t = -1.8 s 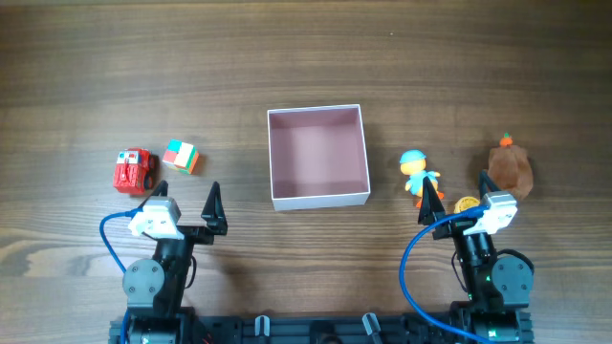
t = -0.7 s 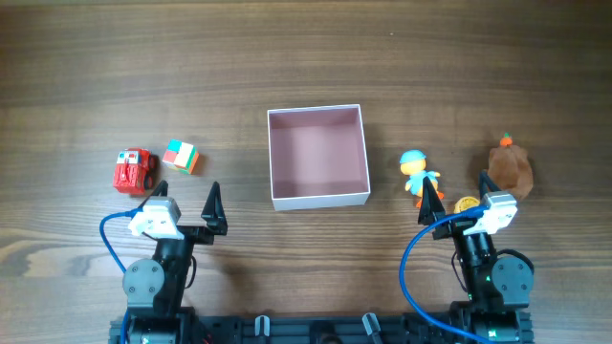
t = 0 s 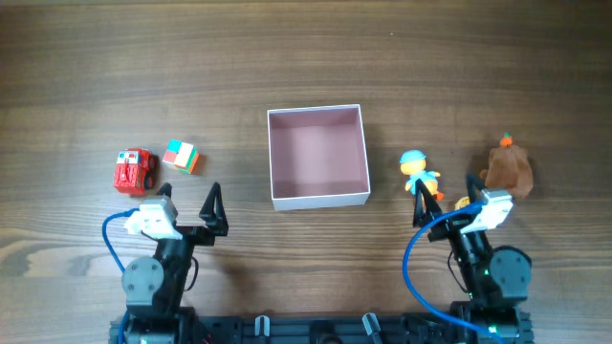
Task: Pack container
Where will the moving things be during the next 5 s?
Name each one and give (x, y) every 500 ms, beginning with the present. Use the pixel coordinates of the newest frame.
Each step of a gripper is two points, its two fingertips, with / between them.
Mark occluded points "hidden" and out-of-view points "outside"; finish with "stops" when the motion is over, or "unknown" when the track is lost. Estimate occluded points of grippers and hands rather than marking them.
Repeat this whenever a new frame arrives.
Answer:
white box with pink interior: (318, 157) (318, 157) (318, 157) (318, 157) (309, 158) stops
red toy truck: (135, 171) hidden hidden hidden hidden hidden hidden (135, 171) (135, 171) (135, 170) (140, 153)
robot's left gripper: (169, 184)/(215, 184) (153, 177)/(203, 164) (161, 175)/(202, 165) (175, 171)/(183, 169) (169, 172)/(188, 167) (163, 173)/(194, 166) (72, 159)/(127, 137) (97, 169)/(144, 156) (113, 168)/(153, 163) (125, 169)/(146, 166) (127, 169)/(148, 166)
robot's right gripper: (420, 182)/(465, 175) (421, 153)/(470, 150) (418, 146)/(419, 146) (369, 162)/(370, 162) (359, 155)/(359, 155) (355, 156)/(358, 155) (392, 119)/(441, 118) (397, 128)/(446, 126) stops

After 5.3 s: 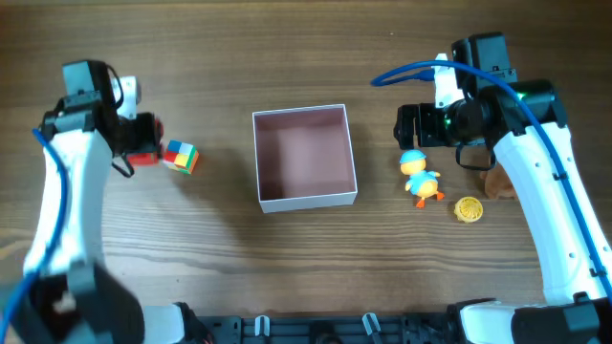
white box with pink interior: (305, 158) (305, 157) (299, 154) (295, 153) (291, 153) (285, 154) stops
red toy truck: (143, 141) (266, 112) (278, 133) (275, 140) (271, 145) stops
robot's left gripper: (133, 142)/(156, 139) (254, 111)/(278, 115) (270, 132)/(292, 134) (266, 133)/(287, 134) (254, 134)/(298, 137) (261, 135)/(307, 140) (225, 148)/(272, 154) (135, 141)/(184, 140) (154, 146)/(197, 151) (170, 150)/(195, 154) (173, 151)/(192, 155)
robot's right gripper: (398, 132)/(448, 129) (480, 116)/(538, 135) (482, 120)/(538, 140) stops

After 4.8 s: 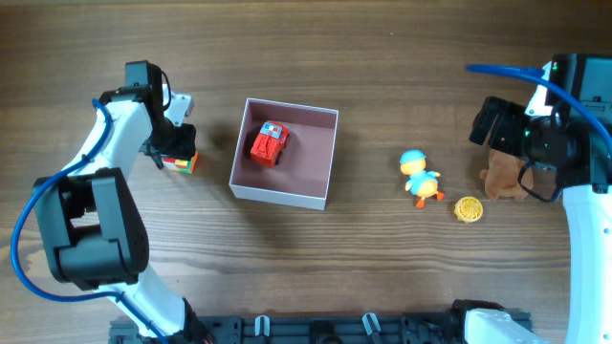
multicoloured puzzle cube: (181, 157) (190, 154) hidden hidden (307, 146) hidden hidden hidden hidden hidden hidden
robot's left gripper: (173, 151)/(192, 154) (181, 149)/(201, 152) (270, 121)/(291, 132) (298, 136)/(316, 146) (287, 127)/(325, 148) (299, 136)/(331, 165) (316, 147)/(316, 147) (323, 148)/(323, 148) (325, 134)/(325, 134) (310, 123)/(310, 123) (307, 120)/(307, 120)

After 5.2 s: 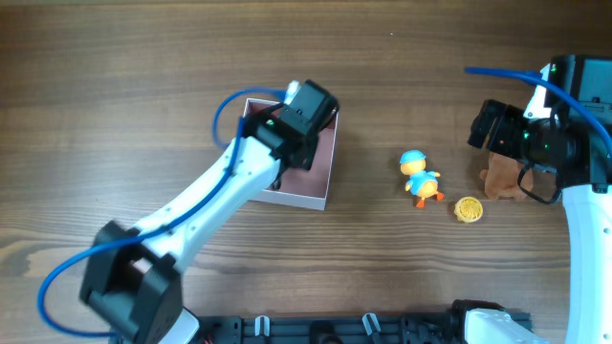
white box with pink interior: (285, 154) (285, 154) (284, 153) (283, 153) (282, 153) (283, 153) (286, 153) (300, 156) stops
red toy truck: hidden hidden hidden hidden (264, 133) (264, 132) (265, 132) hidden (272, 144) stops
robot's left gripper: (293, 136)/(293, 136) (282, 177)/(282, 177) (275, 173)/(275, 173) (263, 154)/(263, 154) (262, 150)/(262, 150) (258, 146)/(258, 146) (322, 185)/(322, 185) (350, 188)/(350, 188) (284, 130)/(298, 131) (131, 137)/(180, 113) (137, 139)/(184, 115)
robot's right gripper: (476, 124)/(532, 143) (475, 125)/(530, 143) (475, 125)/(531, 143) (475, 125)/(531, 143) (475, 126)/(530, 144) (472, 126)/(527, 143) (472, 126)/(527, 143) (472, 127)/(527, 144) (467, 121)/(522, 133) (413, 160)/(461, 159) (402, 180)/(446, 178)

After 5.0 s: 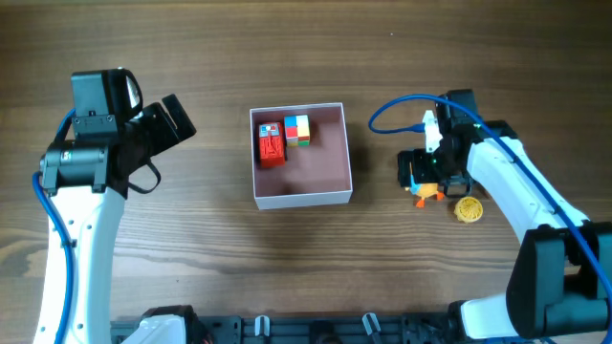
toy duck with blue cap: (420, 178) (420, 177) (419, 176) (409, 167) (359, 128) (337, 117) (334, 125) (331, 132) (329, 134) (332, 148) (334, 158)
robot's right gripper: (402, 178)/(445, 176) (400, 189)/(439, 185) (411, 186)/(431, 184) (422, 184)/(423, 184) (373, 114)/(374, 114) (334, 134)/(336, 134) (334, 142)/(335, 142) (322, 140)/(341, 141) (320, 139)/(340, 140) (308, 136)/(340, 136) (347, 174)/(347, 174)

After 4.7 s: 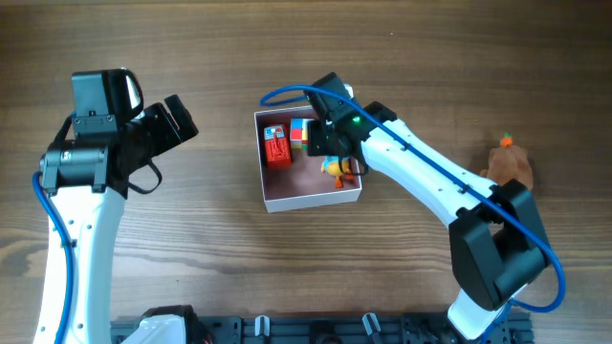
robot's right gripper: (315, 142)/(340, 141) (345, 177)/(345, 177) (334, 159)/(338, 158) (342, 169)/(344, 168) (329, 157)/(330, 157) (336, 168)/(337, 168) (334, 192)/(337, 191) (320, 154)/(328, 152) (458, 90)/(515, 109) (520, 112)/(574, 134) (491, 161)/(537, 176)

